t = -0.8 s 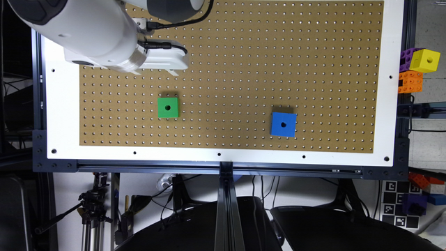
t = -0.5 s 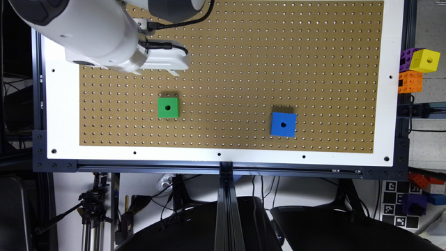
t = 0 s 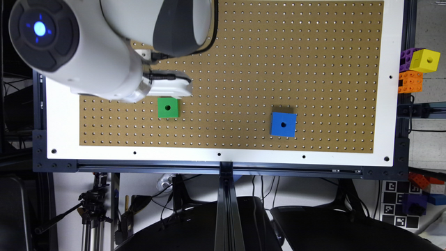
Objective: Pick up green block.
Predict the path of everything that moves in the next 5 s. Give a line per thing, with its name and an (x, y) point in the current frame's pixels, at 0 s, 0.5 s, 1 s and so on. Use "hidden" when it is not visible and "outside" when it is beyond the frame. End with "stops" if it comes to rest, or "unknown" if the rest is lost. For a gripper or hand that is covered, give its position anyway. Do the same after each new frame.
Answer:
gripper: (158, 94) (162, 99) (164, 102) (164, 110) (166, 111) (166, 114) (169, 113) (170, 112) (170, 112) (165, 112) (159, 111)

